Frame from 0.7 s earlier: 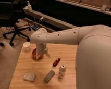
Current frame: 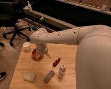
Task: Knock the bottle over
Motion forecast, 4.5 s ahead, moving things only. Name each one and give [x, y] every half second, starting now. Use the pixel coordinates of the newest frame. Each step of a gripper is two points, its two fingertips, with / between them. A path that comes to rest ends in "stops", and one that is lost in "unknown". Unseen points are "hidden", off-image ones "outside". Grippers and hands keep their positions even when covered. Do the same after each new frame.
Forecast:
robot's right gripper: [38, 58]/[51, 57] [38, 58]/[51, 57] [38, 58]/[51, 57] [38, 58]/[51, 57] [38, 59]/[50, 57] [36, 64]/[49, 64] [38, 72]/[52, 74] [42, 75]/[56, 78] [52, 70]/[65, 73] [53, 61]/[65, 62]

